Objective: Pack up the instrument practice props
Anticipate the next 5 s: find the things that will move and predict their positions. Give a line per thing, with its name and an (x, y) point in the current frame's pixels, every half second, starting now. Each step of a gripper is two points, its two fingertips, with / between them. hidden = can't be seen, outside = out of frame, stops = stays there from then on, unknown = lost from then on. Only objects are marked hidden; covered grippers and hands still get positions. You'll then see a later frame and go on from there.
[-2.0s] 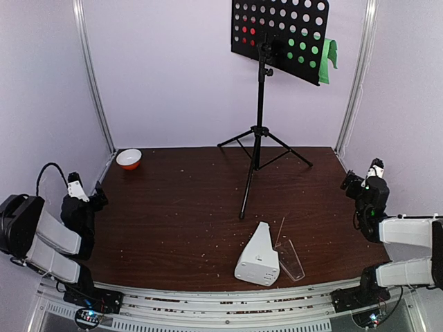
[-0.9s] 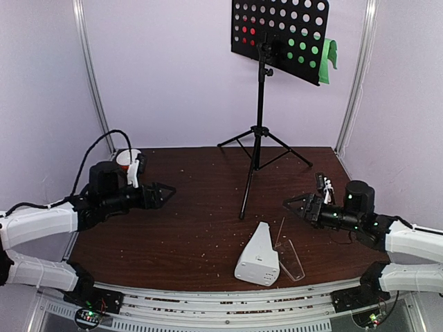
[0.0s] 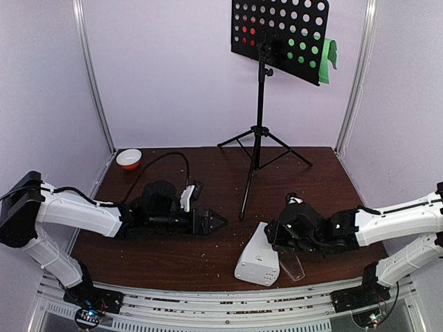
white metronome: (258, 257) (255, 258) (254, 257) (253, 256) (251, 255) (254, 255) (259, 253) (260, 252) (259, 252) (255, 253) (245, 256)
left gripper: (228, 222)/(224, 220) (228, 223)/(225, 221) (240, 228)/(236, 225) (253, 234)/(248, 229) (257, 234)/(251, 228) (260, 233)/(252, 227) (260, 235)/(251, 226) (260, 234)/(251, 225) (260, 234)/(251, 225) (258, 237)/(249, 226) (251, 243)/(242, 228)
right gripper: (266, 233)/(267, 226) (264, 245)/(264, 229) (264, 251)/(266, 233) (264, 253)/(264, 232) (264, 253)/(263, 232) (268, 253)/(266, 231) (274, 253)/(270, 229) (277, 251)/(271, 227) (273, 250)/(265, 226) (273, 229)/(267, 212) (269, 190)/(273, 186)

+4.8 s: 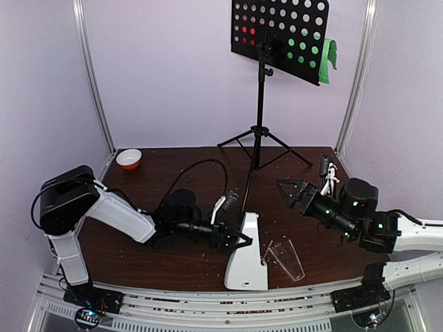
white metronome: (247, 256) (239, 257) (239, 257) (237, 257) (239, 251) (243, 239) (237, 238) (224, 237) stops
left gripper: (253, 241)/(243, 228) (246, 247)/(239, 230) (244, 248)/(239, 231) (242, 241)/(240, 228) (232, 221)/(230, 212) (205, 183)/(201, 181) (179, 166)/(176, 164) (172, 157)/(168, 155) (160, 159)/(155, 157) (151, 166)/(145, 163) (151, 167)/(145, 164)
right gripper: (278, 183)/(280, 181) (248, 207)/(255, 200) (235, 225)/(243, 217) (238, 227)/(248, 217) (241, 223)/(252, 213) (239, 214)/(251, 207) (228, 216)/(238, 208) (214, 219)/(221, 207) (217, 220)/(216, 198) (267, 212)/(266, 200) (250, 235)/(251, 226)

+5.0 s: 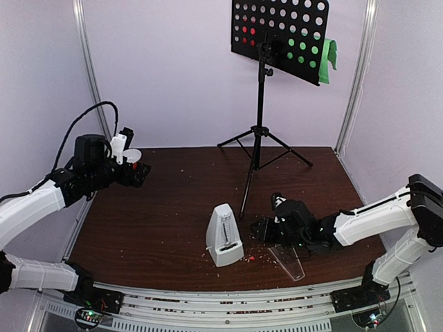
white metronome: (224, 237) (216, 239) (209, 242) stops
left gripper: (151, 167)/(145, 165) (149, 166)/(144, 163) (149, 161)/(144, 159) (157, 127)/(140, 122) (163, 130)/(141, 122) (163, 132)/(141, 125) stops
right gripper: (252, 233)/(252, 225) (234, 247)/(239, 240) (221, 258)/(230, 252) (225, 243)/(239, 229) (208, 232)/(224, 208) (198, 231)/(212, 204) (194, 235)/(209, 209) (198, 237)/(213, 213) (201, 237)/(217, 215) stops

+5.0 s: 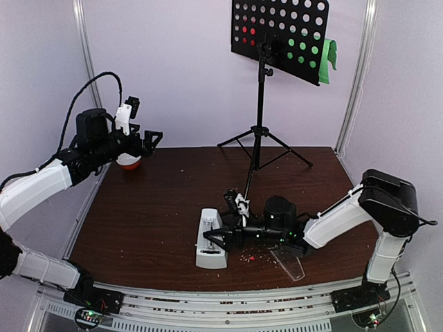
left gripper: (163, 134)/(141, 127) (163, 134)/(141, 127) (163, 134)/(141, 127) (163, 134)/(141, 127) (163, 134)/(141, 127) (163, 134)/(141, 127) (162, 134)/(140, 127) (177, 165)/(158, 156) (197, 207)/(183, 196) (209, 230)/(197, 219) (211, 230)/(198, 219)
right gripper: (203, 234)/(219, 215) (202, 232)/(218, 214) (202, 230)/(217, 212) (201, 228)/(216, 211) (198, 226)/(216, 208) (215, 214)/(233, 197) (260, 202)/(279, 193) (285, 198)/(299, 191) (299, 195)/(306, 184) (306, 195)/(309, 182) (304, 199)/(307, 186)

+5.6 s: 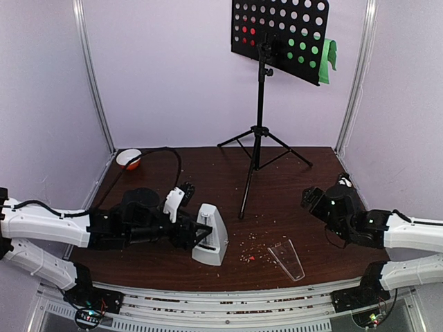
white metronome: (210, 235) (210, 235) (210, 235) (210, 235) (220, 237) (226, 238) stops
clear plastic metronome cover: (287, 259) (287, 259) (287, 259) (287, 259) (287, 259) (287, 260) (283, 260) (280, 261) (278, 261) stops
left gripper: (213, 230)/(199, 220) (199, 256)/(190, 251) (197, 254)/(190, 250) (202, 257)/(193, 251) (220, 270)/(210, 257) (230, 277)/(219, 259) (221, 271)/(208, 254) (212, 264)/(196, 248) (208, 263)/(191, 246) (208, 263)/(191, 246) (207, 257)/(189, 241)
right gripper: (302, 203)/(305, 190) (282, 220)/(281, 209) (234, 239)/(235, 233) (231, 241)/(233, 234) (245, 239)/(245, 230) (263, 240)/(261, 229) (273, 249)/(271, 237) (283, 257)/(281, 245) (284, 263)/(281, 249) (282, 267)/(279, 252) (282, 267)/(280, 258)

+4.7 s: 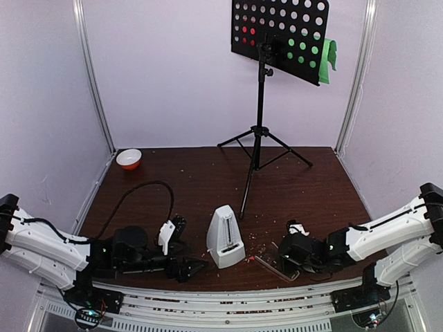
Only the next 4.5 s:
clear plastic metronome cover: (277, 261) (271, 254) (257, 257) (245, 281) (246, 290) stops
left gripper: (208, 263)/(191, 246) (200, 249)/(185, 233) (198, 254)/(193, 238) (210, 286)/(217, 271) (212, 295)/(221, 285) (217, 301)/(222, 286) (218, 300)/(223, 285) (219, 298)/(224, 281) (220, 295)/(223, 282) (220, 294)/(222, 286)
right gripper: (282, 268)/(279, 254) (276, 257)/(276, 252) (261, 254)/(262, 250) (249, 276)/(248, 271) (248, 285)/(247, 281) (247, 283)/(247, 279) (248, 282)/(247, 278) (247, 284)/(246, 280) stops

